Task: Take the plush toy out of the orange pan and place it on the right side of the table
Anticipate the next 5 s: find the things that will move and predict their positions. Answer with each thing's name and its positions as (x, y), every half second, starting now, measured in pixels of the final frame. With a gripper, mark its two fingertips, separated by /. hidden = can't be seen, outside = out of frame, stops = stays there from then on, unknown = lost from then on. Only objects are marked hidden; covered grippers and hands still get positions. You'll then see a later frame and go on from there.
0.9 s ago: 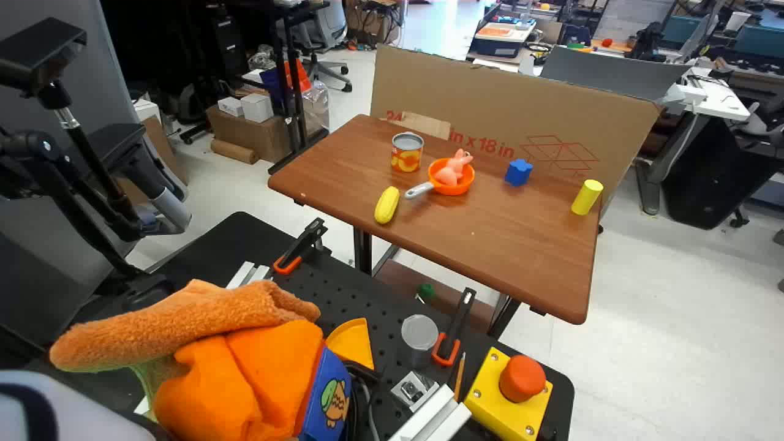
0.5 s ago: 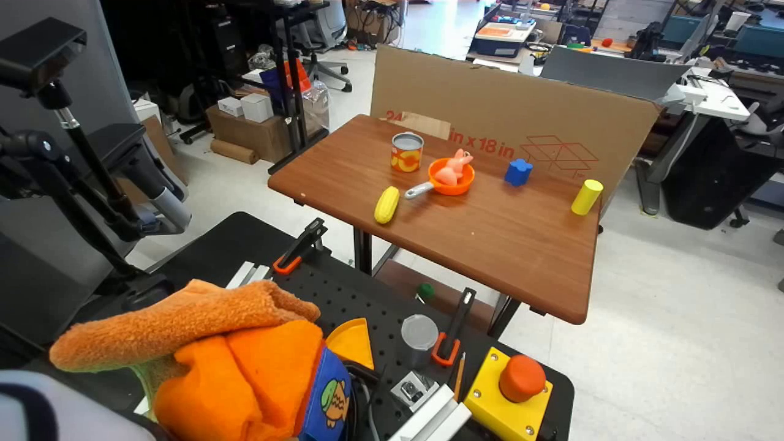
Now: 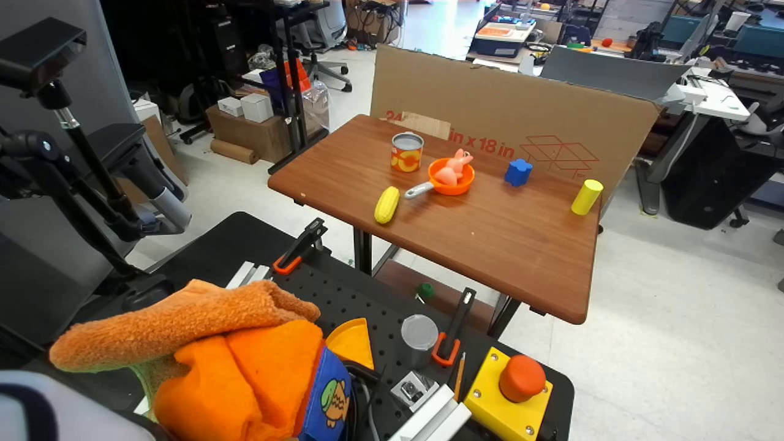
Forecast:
gripper: outside outside (548, 51)/(459, 45) (532, 93)/(467, 83) (535, 137)/(480, 129) (506, 166)/(457, 160) (467, 151)/(423, 145) (468, 159)/(425, 152) (464, 164)/(431, 158) (454, 164)/(446, 163) (455, 161)/(455, 161)

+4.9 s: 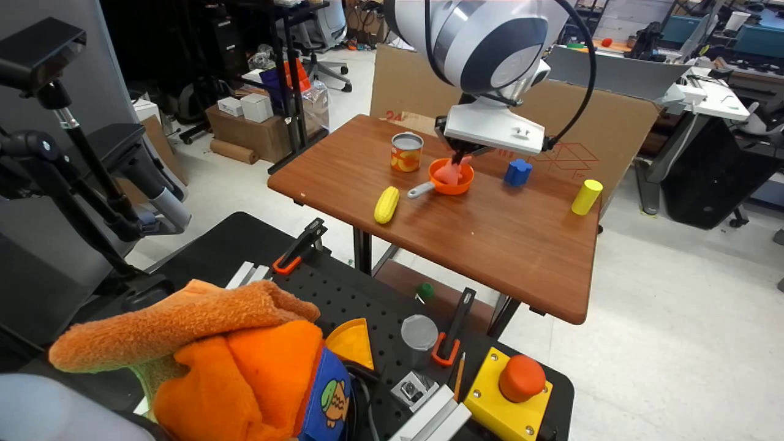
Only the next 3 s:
pink plush toy: (452, 170) (429, 145) (446, 97) (556, 99) (590, 170) (564, 232) (551, 244)
gripper: (455, 162)/(454, 162) (434, 138)/(434, 138) (454, 84)/(454, 84) (568, 83)/(567, 83) (605, 163)/(604, 162) (572, 230)/(571, 230) (575, 242)/(555, 232)

